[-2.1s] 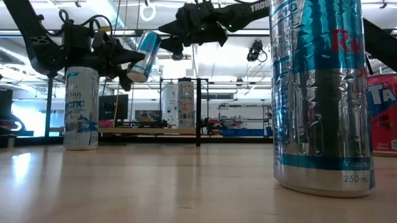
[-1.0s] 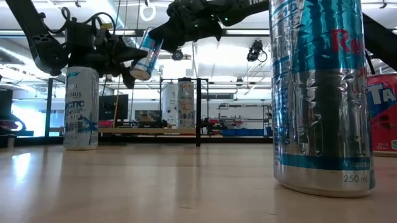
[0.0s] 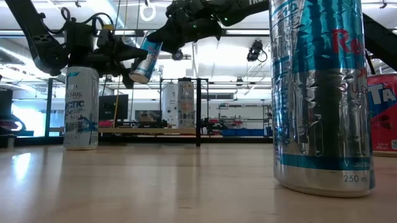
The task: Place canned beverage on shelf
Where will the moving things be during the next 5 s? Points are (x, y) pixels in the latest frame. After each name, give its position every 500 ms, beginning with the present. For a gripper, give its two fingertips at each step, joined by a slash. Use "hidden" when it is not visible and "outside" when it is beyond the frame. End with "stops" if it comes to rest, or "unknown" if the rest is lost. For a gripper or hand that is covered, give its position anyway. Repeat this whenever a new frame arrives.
slim blue and silver Red Bull can: (146, 57) (154, 69) (157, 81) (158, 87) (159, 93) (159, 99) (157, 102) (154, 105) stops
robot's left gripper: (154, 69)/(147, 53) (146, 74)/(143, 60) (146, 67)/(142, 53) (144, 64)/(141, 51) stops
robot's right gripper: (149, 38)/(149, 46) (153, 51)/(156, 56) (153, 65)/(159, 68) (152, 68)/(160, 71) (150, 83)/(160, 84) (153, 85)/(163, 86) (149, 91)/(159, 91) (146, 87)/(158, 89) (140, 83)/(154, 85) (142, 73)/(154, 74) (155, 68)/(161, 72)

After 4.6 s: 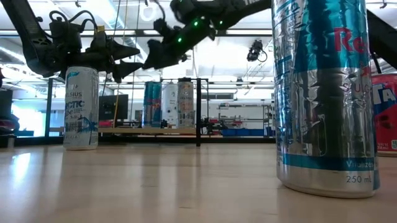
robot's left gripper: (143, 64)/(140, 51) (143, 64)/(140, 51) (144, 64)/(139, 51) (158, 70)/(157, 53) (166, 48)/(166, 33) (160, 58)/(163, 44) (152, 65)/(157, 57) (151, 76)/(157, 70) (152, 88)/(158, 83) (152, 91)/(157, 86) (157, 88)/(158, 86)
robot's right gripper: (143, 66)/(155, 67) (154, 67)/(160, 71) (151, 58)/(157, 58) (171, 13)/(178, 16) (189, 11)/(194, 16) (195, 10)/(200, 14) (201, 15)/(205, 19) (202, 18)/(206, 22) stops

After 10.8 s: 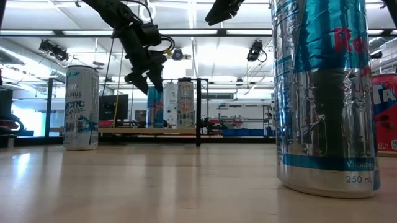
robot's left gripper: (151, 96)/(162, 91) (151, 95)/(159, 92) (156, 93)/(159, 90) (158, 92)/(157, 91) (158, 94)/(157, 92) (157, 96)/(157, 94) (156, 97)/(156, 95) (155, 98)/(155, 96) (152, 98)/(153, 98) (147, 97)/(149, 96) (150, 78)/(152, 74)

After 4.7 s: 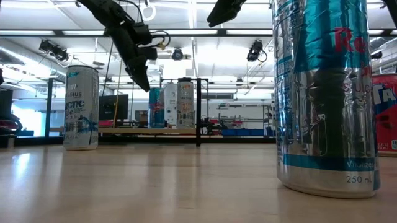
robot's left gripper: (148, 90)/(150, 88) (153, 69)/(155, 62) (150, 40)/(149, 27) (147, 32)/(143, 15) (147, 29)/(141, 11) stops
robot's right gripper: (207, 21)/(209, 27) (220, 33)/(222, 38) (223, 32)/(225, 39) (220, 23)/(221, 36) (248, 36)/(253, 48) (260, 27)/(271, 33) (286, 44)/(298, 48) (299, 67)/(314, 72) (305, 91)/(325, 92) (305, 111)/(325, 112) (303, 120)/(323, 119)

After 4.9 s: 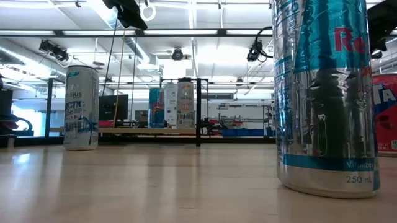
red Fanta can: hidden hidden hidden hidden (266, 82) (244, 76) (223, 73) (205, 80) (189, 81) stops
robot's left gripper: (146, 28)/(138, 11) (147, 28)/(139, 10) (149, 27)/(141, 9) (149, 28)/(143, 12) (152, 29)/(148, 14) (158, 27)/(154, 14) (166, 52)/(162, 40) (176, 62)/(171, 48) (179, 64)/(173, 51) (184, 65)/(179, 52) (188, 69)/(184, 55)
robot's right gripper: (302, 118)/(322, 118) (295, 121)/(313, 122) (296, 126)/(314, 127) (294, 124)/(307, 126) (266, 86)/(274, 96) (237, 73)/(245, 83) (219, 71)/(225, 81) (202, 79)/(207, 89) (189, 79)/(194, 89) stops

